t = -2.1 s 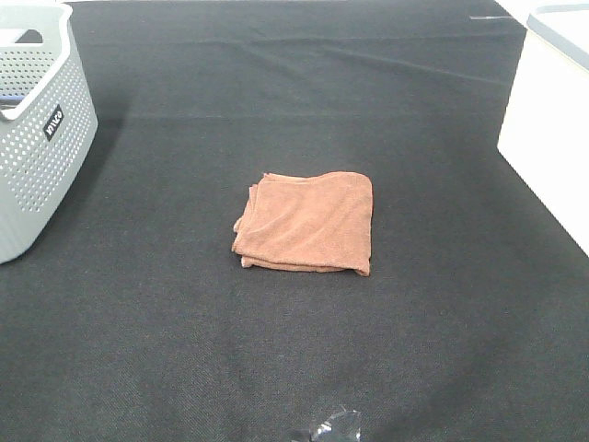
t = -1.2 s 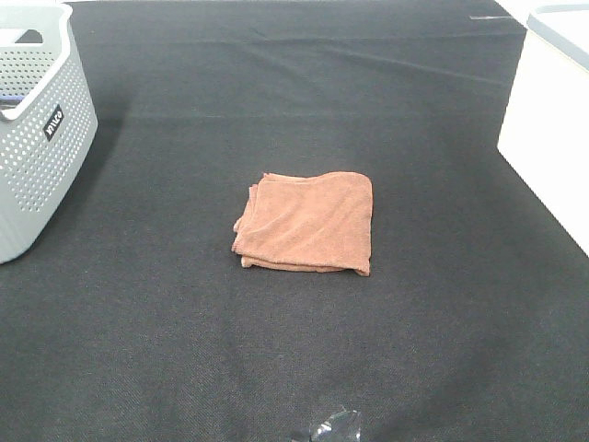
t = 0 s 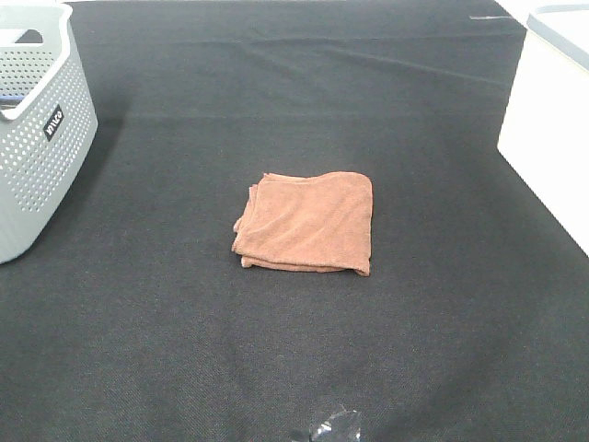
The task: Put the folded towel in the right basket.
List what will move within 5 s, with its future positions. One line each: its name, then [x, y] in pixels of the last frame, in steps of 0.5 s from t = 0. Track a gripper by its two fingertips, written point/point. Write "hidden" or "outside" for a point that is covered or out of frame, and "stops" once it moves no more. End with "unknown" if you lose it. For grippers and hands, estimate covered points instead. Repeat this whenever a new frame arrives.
folded orange towel: [306, 222] [306, 222] [306, 222] [306, 222] [306, 222] [306, 222] [306, 222] [306, 222] [306, 222] [294, 230] [273, 243]
black gripper: outside outside outside outside outside [497, 77]/[578, 111] [391, 149]/[460, 180] [335, 176]/[394, 208] [335, 183]/[393, 214] [312, 200]/[354, 221] [275, 227]/[293, 231]

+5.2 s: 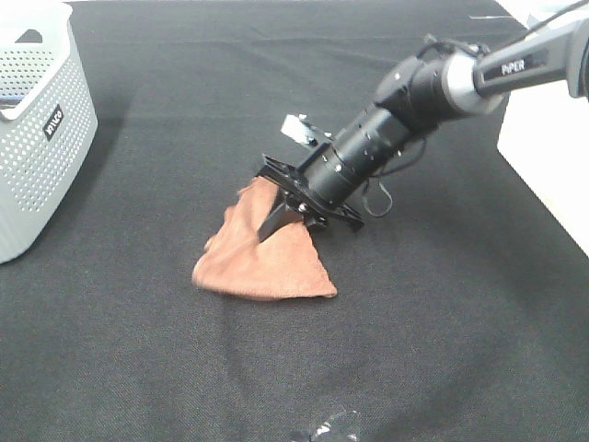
folded orange towel: [264, 249] [361, 126] [474, 3] hidden hidden hidden hidden hidden hidden hidden hidden

